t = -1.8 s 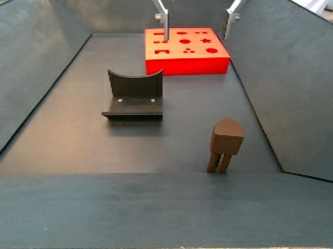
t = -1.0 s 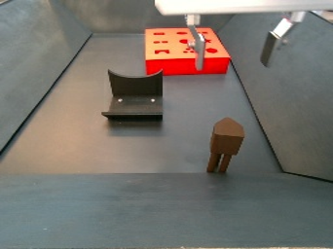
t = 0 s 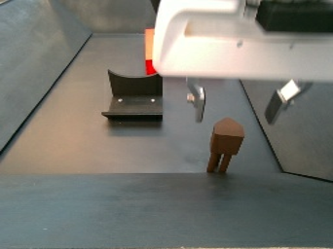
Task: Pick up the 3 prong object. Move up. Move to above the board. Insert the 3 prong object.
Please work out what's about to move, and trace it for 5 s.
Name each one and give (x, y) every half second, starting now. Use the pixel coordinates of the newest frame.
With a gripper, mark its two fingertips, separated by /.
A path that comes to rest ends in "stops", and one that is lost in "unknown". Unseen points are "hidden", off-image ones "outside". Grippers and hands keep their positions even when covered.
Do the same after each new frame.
brown three-prong peg: (225, 143) (226, 143) (227, 143) (228, 140) (231, 135) (235, 126) (252, 96) (273, 57) (267, 15) (232, 3) hidden
gripper: (203, 118)/(264, 119) (200, 134)/(258, 140) (214, 141)/(239, 144) (215, 142)/(240, 145) (217, 141)/(242, 144) (221, 122)/(249, 126) (237, 91)/(268, 95) (258, 48)/(294, 51) (250, 3)/(285, 3) outside outside

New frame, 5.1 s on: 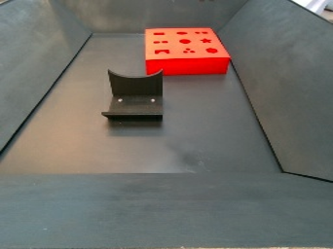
brown three-prong peg: hidden hidden hidden hidden hidden (187, 7) (186, 20) (190, 29) (190, 29) (190, 31) (190, 34)
gripper: outside outside outside outside outside outside (179, 15)/(194, 14) (182, 23)/(196, 22) (183, 23)/(197, 22) (185, 22)/(199, 22) (183, 25)/(197, 25)

